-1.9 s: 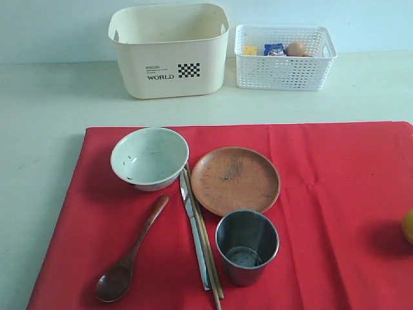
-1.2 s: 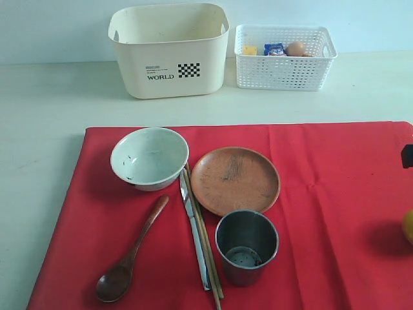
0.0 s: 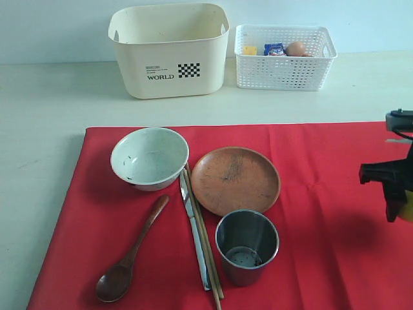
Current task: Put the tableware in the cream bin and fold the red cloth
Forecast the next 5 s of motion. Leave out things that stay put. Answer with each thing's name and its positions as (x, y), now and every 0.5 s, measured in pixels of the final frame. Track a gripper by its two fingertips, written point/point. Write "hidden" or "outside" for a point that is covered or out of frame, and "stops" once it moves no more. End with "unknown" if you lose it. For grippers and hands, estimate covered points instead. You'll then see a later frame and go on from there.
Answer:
yellow lemon: (409, 206) (395, 104) (357, 14) (328, 9) (301, 13) (285, 25) hidden hidden hidden hidden hidden
robot's right gripper: (390, 216)/outside (363, 109)/(409, 120) (327, 14)/(364, 24) outside/(336, 1) (271, 16)/(299, 19) (267, 26)/(298, 29) (264, 31)/(301, 34) (286, 3)/(287, 3) (203, 76)/(204, 76) (156, 118)/(178, 108) (165, 144)/(190, 127)

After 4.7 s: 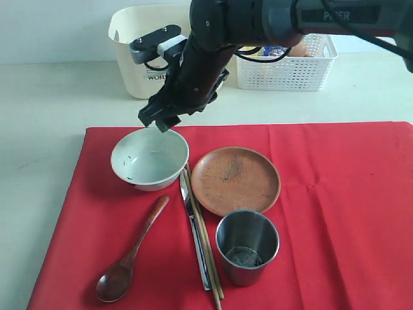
white bowl: (150, 158) (148, 145) (147, 131) (159, 63) (194, 6) (188, 11) hidden hidden hidden hidden hidden
robot's right gripper: (161, 128)/(188, 112) (167, 151)/(191, 135) (172, 131)/(175, 129) (186, 45)/(188, 44) outside outside (206, 0)/(232, 0) outside (294, 30)/(295, 29) (257, 99)/(257, 99) (248, 87)/(249, 87)

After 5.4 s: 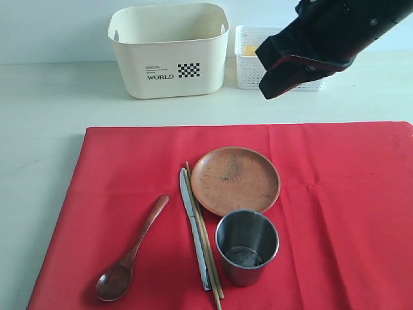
steel cup: (247, 247) (247, 247) (247, 247) (247, 247) (247, 247) (247, 247) (239, 217) (230, 180) (216, 95) (208, 30) (206, 10)
robot's right gripper: (264, 92)/(264, 92) (284, 132)/(284, 132) (281, 167)/(281, 167) (240, 215)/(258, 195) (236, 236)/(263, 204) (234, 236)/(258, 211) (252, 226)/(253, 224) (241, 174)/(243, 172) (227, 80)/(229, 78) (222, 19)/(224, 18) outside

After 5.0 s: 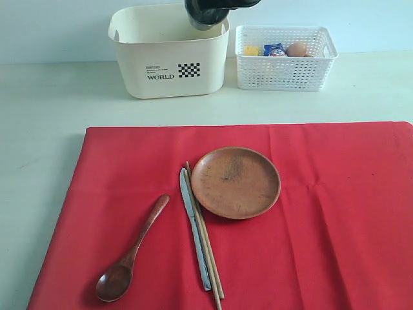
steel cup: (206, 10) (201, 14) (200, 17) (204, 25) hidden hidden hidden hidden hidden hidden hidden
robot's right gripper: outside (214, 6)/(215, 6) (213, 9)/(214, 8) (209, 9)/(219, 5) (215, 13)/(239, 2) (257, 1)/(257, 1) (265, 74)/(266, 74) (278, 123)/(278, 123) (269, 152)/(269, 152) (265, 159)/(274, 156) (254, 171)/(265, 167)

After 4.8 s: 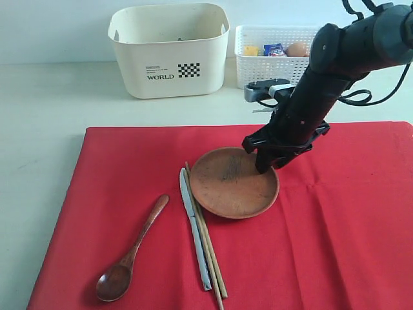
brown wooden plate: (234, 183) (226, 185) (226, 166) (226, 147) (219, 118) (204, 62) (190, 15) (180, 5) (180, 7) (177, 32) (164, 54)
robot's right gripper: (258, 171)/(277, 166) (251, 169)/(257, 167) (253, 152)/(257, 151) (269, 131)/(273, 130) (251, 95)/(255, 96) (240, 28)/(244, 29) outside outside (214, 7)/(216, 9) (205, 3)/(222, 15) outside/(231, 8)

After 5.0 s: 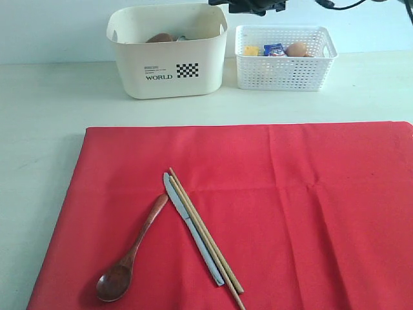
wooden spoon: (130, 254) (130, 254) (130, 254) (130, 254) (130, 254) (130, 254) (131, 253) (117, 239) (70, 176) hidden hidden
robot's right gripper: outside/(231, 8) (254, 15)/(254, 16) (254, 38)/(255, 38) (241, 108)/(241, 108) (160, 173)/(161, 172) (144, 243)/(145, 199) (155, 248)/(146, 211) (150, 235)/(147, 221) (117, 185)/(115, 174) (149, 10)/(155, 0) outside

